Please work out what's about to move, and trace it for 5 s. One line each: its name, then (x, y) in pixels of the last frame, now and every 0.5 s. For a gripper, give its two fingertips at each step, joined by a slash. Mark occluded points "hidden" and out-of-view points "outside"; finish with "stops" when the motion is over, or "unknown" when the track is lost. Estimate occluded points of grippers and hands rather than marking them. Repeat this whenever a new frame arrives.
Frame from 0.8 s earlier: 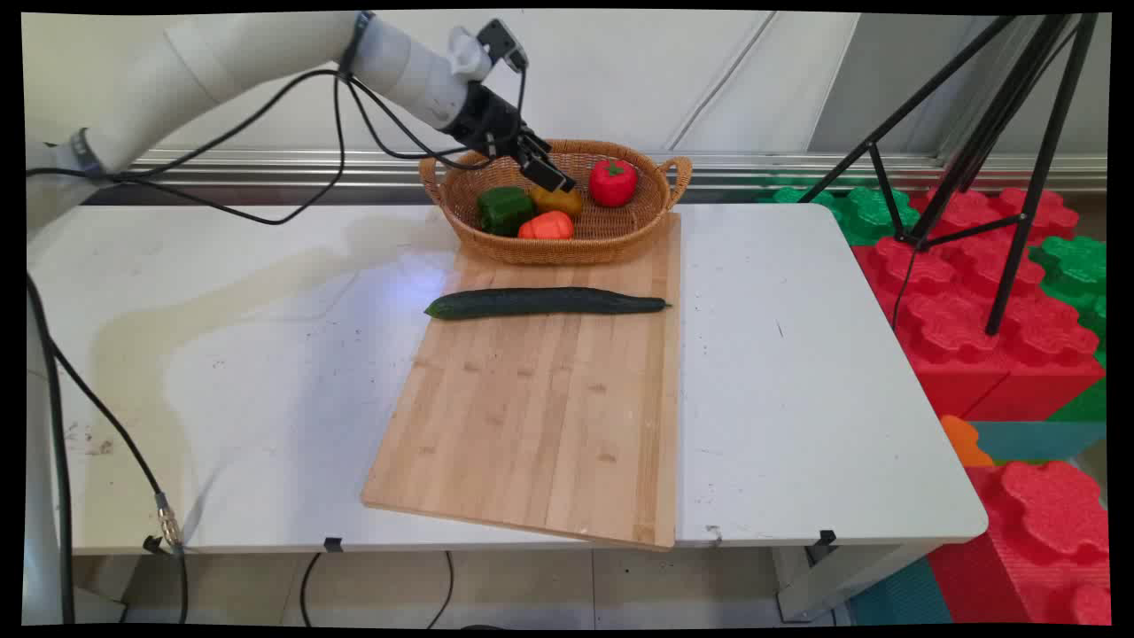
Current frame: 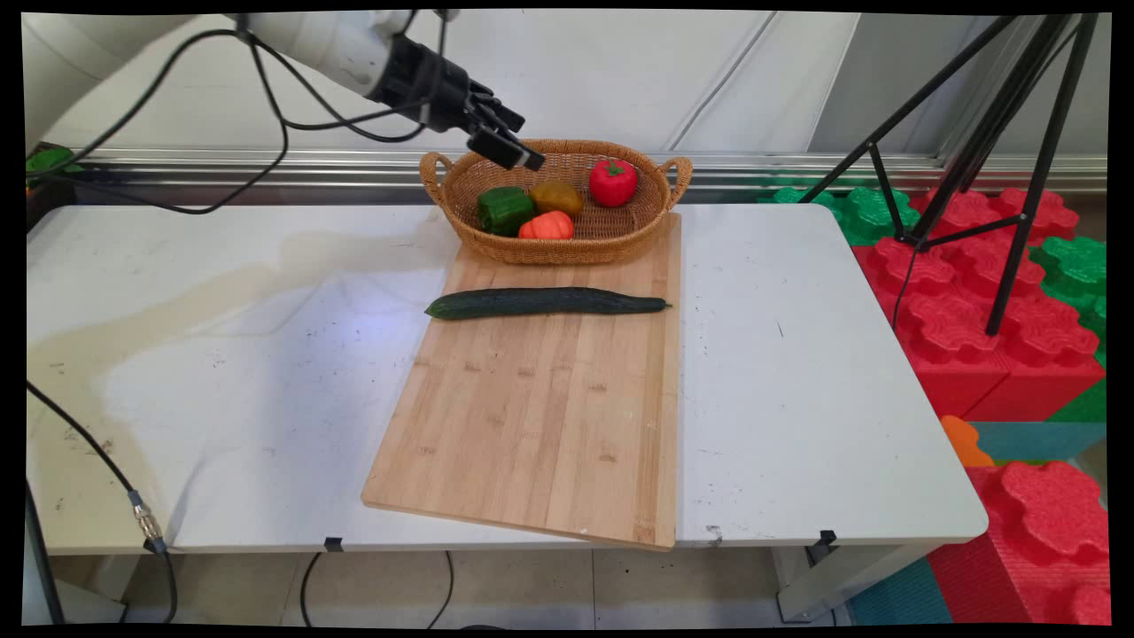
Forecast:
dark green cucumber: (546, 301) (546, 301) (546, 301) (546, 301) (546, 301) (546, 301) (546, 301) (546, 302) (546, 303) (542, 294) (529, 264)
black robot gripper: (539, 165)/(521, 124) (515, 162)/(502, 120) (498, 173)/(491, 129) (488, 200)/(486, 153) (489, 260)/(487, 207) (496, 300)/(496, 246) (508, 323)/(509, 270) (520, 328)/(517, 281) (532, 319)/(526, 292) (528, 310)/(522, 283) (513, 281)/(507, 253)

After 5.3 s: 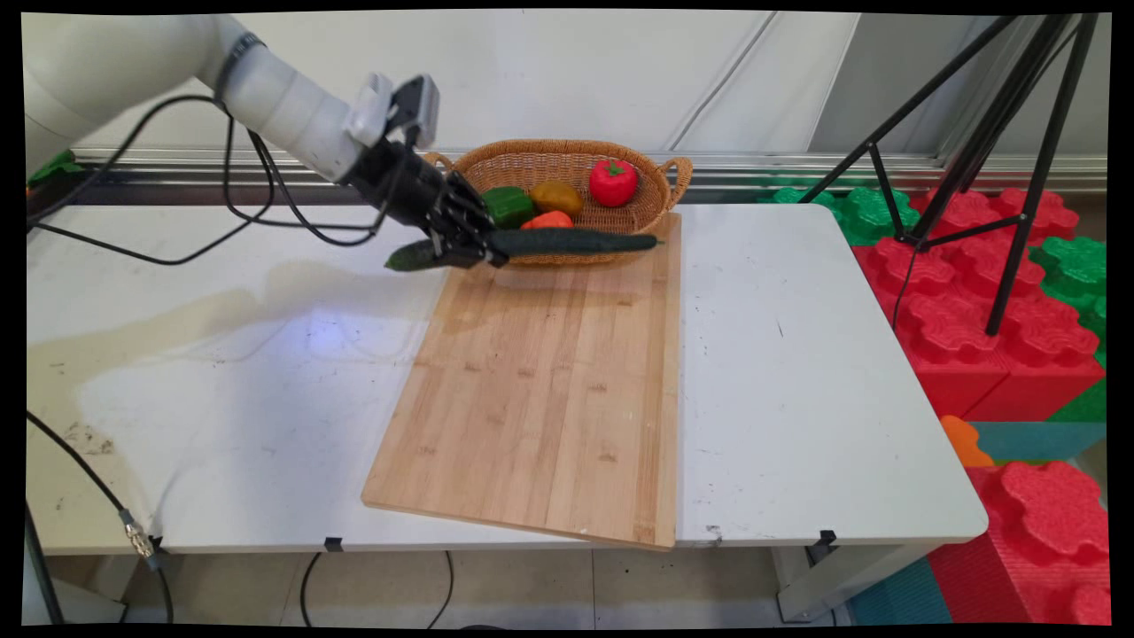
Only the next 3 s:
dark green cucumber: (519, 243) (514, 180) (526, 147) (545, 139) (553, 143) (560, 154) (563, 170)
black robot gripper: (501, 260)/(496, 232) (491, 199)/(486, 169) (509, 167)/(501, 137) (530, 158)/(523, 130) (541, 160)/(534, 134) (545, 166)/(541, 134) (544, 177)/(546, 128)

